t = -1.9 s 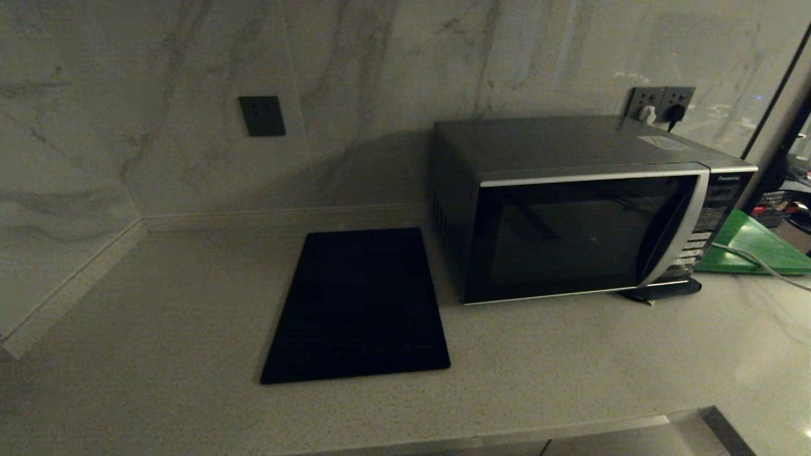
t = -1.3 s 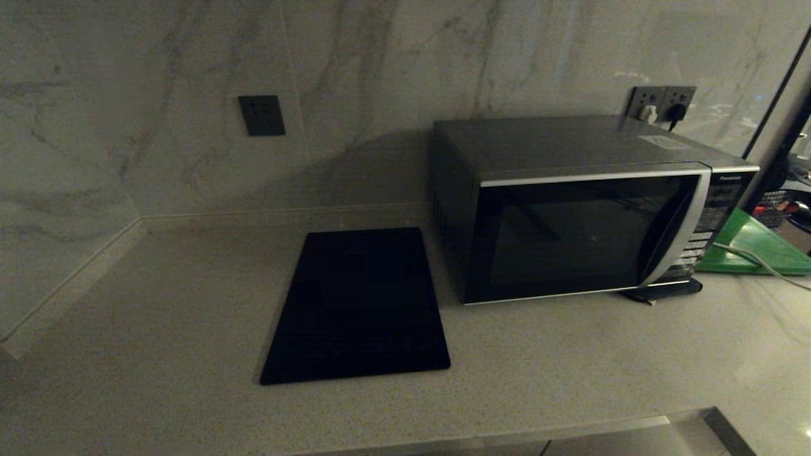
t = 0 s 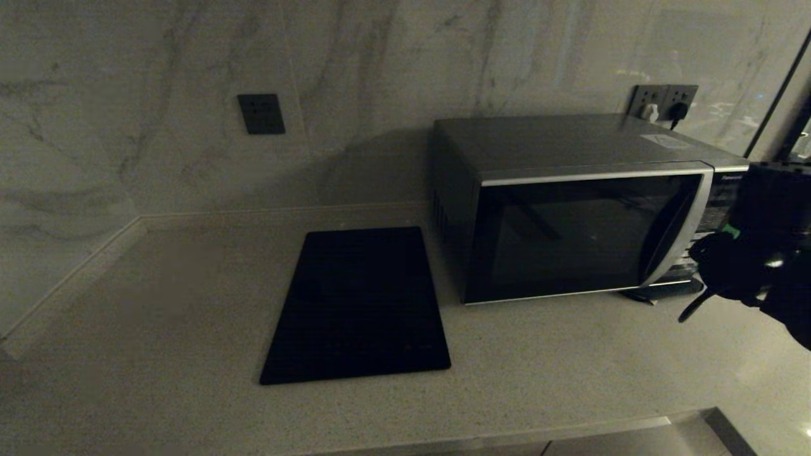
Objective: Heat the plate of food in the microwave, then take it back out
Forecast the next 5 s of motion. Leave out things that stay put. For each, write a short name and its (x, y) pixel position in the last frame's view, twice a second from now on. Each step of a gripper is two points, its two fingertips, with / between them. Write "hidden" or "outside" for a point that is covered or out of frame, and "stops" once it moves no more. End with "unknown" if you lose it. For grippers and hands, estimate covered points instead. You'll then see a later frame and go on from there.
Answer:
robot's right gripper: outside (749, 233)/outside (696, 222)/(767, 244) (673, 231)/(739, 251) (658, 231)/(719, 249) (663, 236)/(722, 254) (670, 237)/(728, 255) (666, 237)/(724, 255) (673, 239)/(702, 248) (674, 241)/(700, 249) (685, 244)/(687, 244)

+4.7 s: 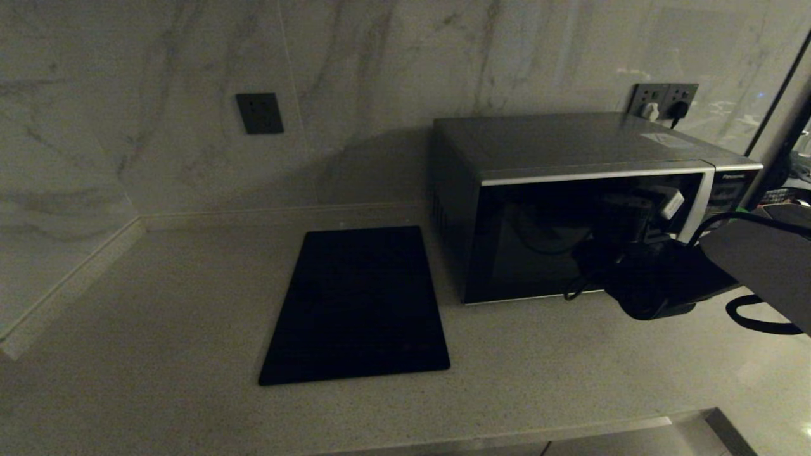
robot's right gripper: (673, 241)/(700, 250) (683, 243)/(684, 243) (674, 243)/(675, 244) (675, 248)/(676, 248) (678, 248)/(680, 249) (677, 242)/(716, 255) (668, 238)/(723, 257) (654, 234)/(705, 259) (665, 234)/(716, 260) (679, 233)/(735, 260) (697, 231)/(757, 261)

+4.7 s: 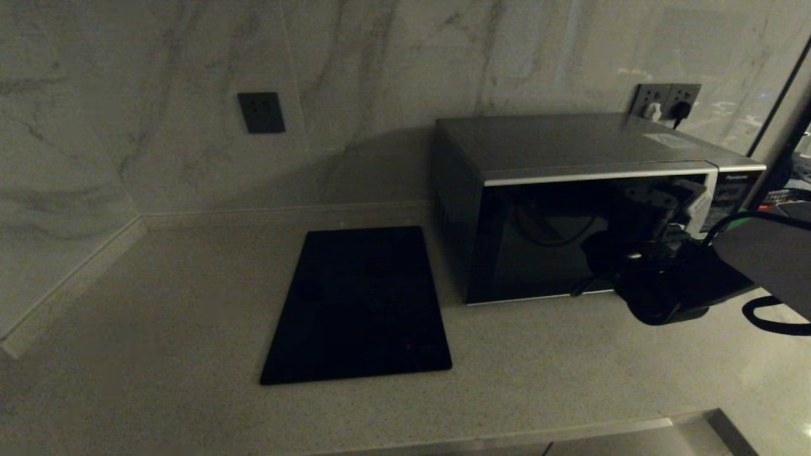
microwave door: (580, 236) (583, 237) (589, 239) (598, 247) stops
robot's right gripper: (689, 231)/(747, 259) (702, 233)/(762, 263) (706, 256)/(774, 280) (713, 260)/(787, 280) (703, 251)/(779, 277) (697, 207)/(789, 240) outside outside outside outside outside

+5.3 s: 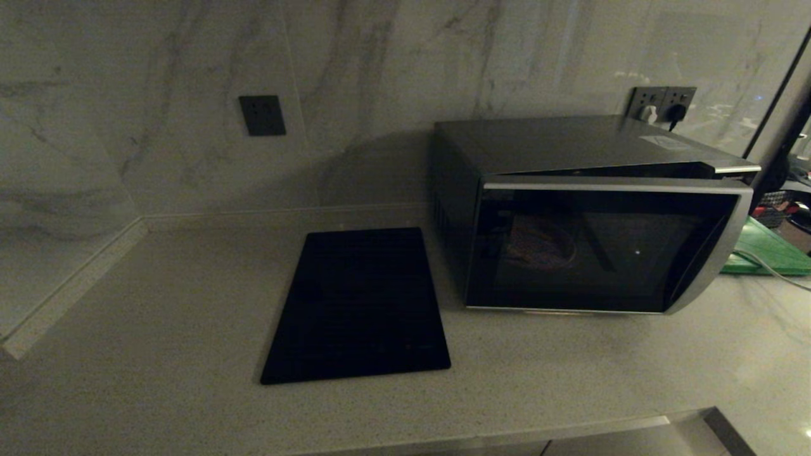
microwave door: (598, 247) (598, 247) (599, 247) (600, 247) (602, 248) (618, 268) (627, 307) (607, 337) (556, 347) stops
robot's right gripper: outside (714, 170)/(716, 171) (711, 160)/(712, 160) (700, 163)/(702, 163) (699, 174)/(701, 174) (724, 200)/(726, 200) (741, 224)/(743, 225) (743, 281)/(746, 281) (701, 314)/(703, 313) (636, 346)/(638, 345) (611, 351)/(613, 350)

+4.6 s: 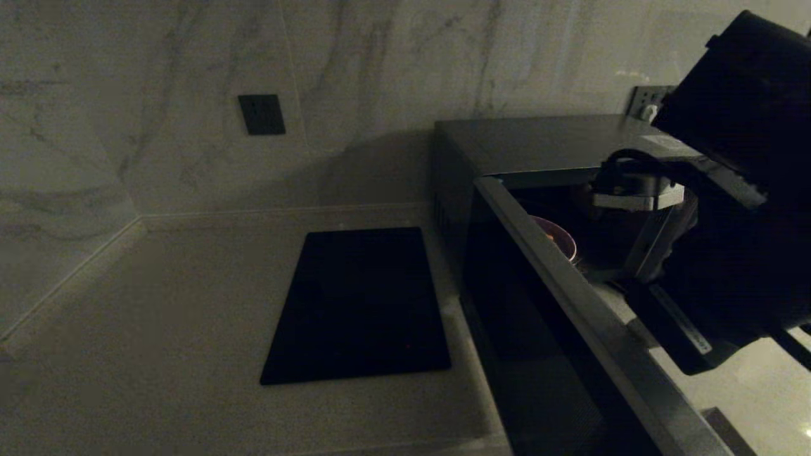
microwave door: (568, 347) (559, 348) (550, 348) stops
robot's right gripper: (625, 347)/(627, 346) (610, 351)/(612, 350) (629, 282)/(631, 282) (676, 225)/(678, 226) (660, 205)/(661, 206) (639, 235)/(641, 236) (620, 242)/(632, 249) (620, 276)/(668, 293) (611, 273)/(669, 295) (606, 260)/(661, 287) (585, 247)/(631, 282)

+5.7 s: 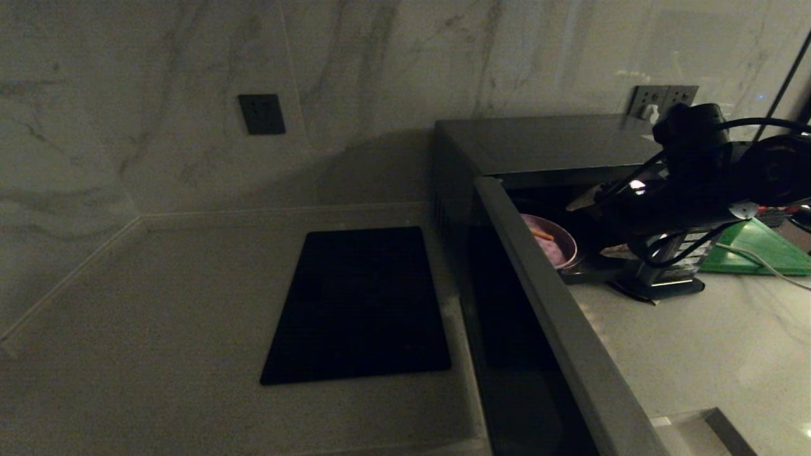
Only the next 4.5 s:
robot's right gripper: (575, 212)/(609, 254) (571, 232)/(612, 269) (558, 234)/(596, 272) (555, 243)/(591, 282) (556, 258)/(593, 294) (553, 261)/(590, 298) (551, 265)/(587, 301) (550, 267)/(587, 302) (553, 268)/(590, 304) (555, 271)/(593, 307)

